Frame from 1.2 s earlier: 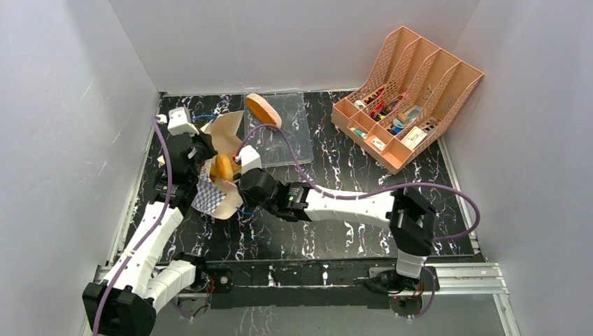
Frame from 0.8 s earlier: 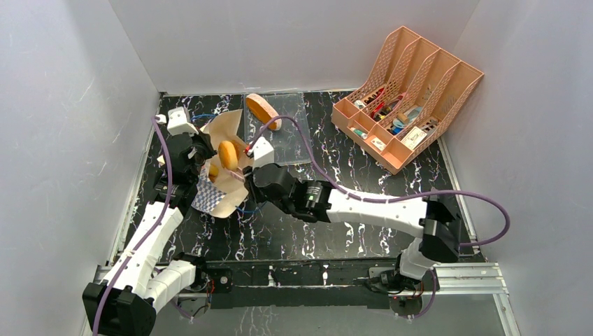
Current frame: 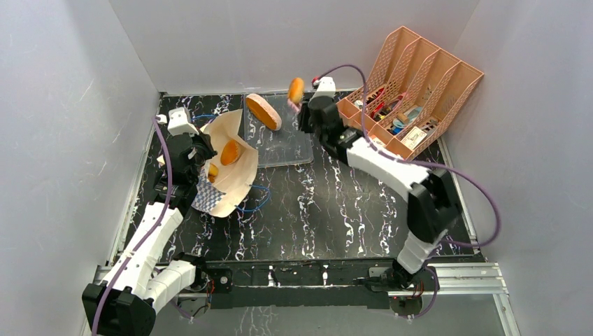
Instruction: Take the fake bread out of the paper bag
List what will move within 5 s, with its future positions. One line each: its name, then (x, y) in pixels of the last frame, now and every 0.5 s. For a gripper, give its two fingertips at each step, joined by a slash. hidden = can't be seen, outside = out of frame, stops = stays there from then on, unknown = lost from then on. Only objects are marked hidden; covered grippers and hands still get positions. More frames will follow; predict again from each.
round orange fake bagel: (296, 90) (295, 84) (287, 92) (289, 99) (289, 99) (289, 99) (289, 99) (290, 99) (290, 105) (293, 111) (290, 125)
robot's right gripper: (299, 116)/(303, 116) (298, 103)/(301, 103) (291, 111)/(294, 111) (288, 114)/(295, 115) (291, 120)/(297, 120) (288, 121)/(296, 120) (290, 126)/(295, 126) (295, 127)/(295, 127) (298, 134)/(298, 134) (306, 138)/(306, 138) (291, 168)/(291, 168)

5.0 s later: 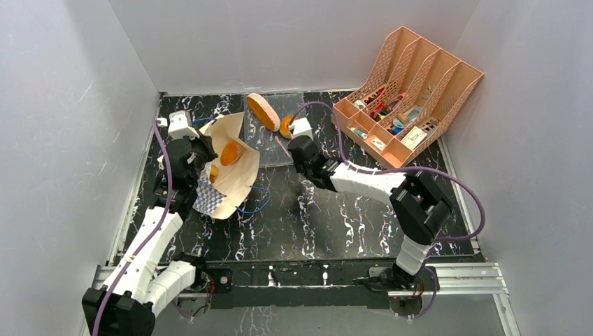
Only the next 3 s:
robot's right gripper: (300, 157)/(300, 157) (286, 175)/(286, 175) (276, 171)/(283, 168) (278, 174)/(292, 168) (268, 178)/(290, 167) (272, 181)/(291, 170) (272, 178)/(284, 171)

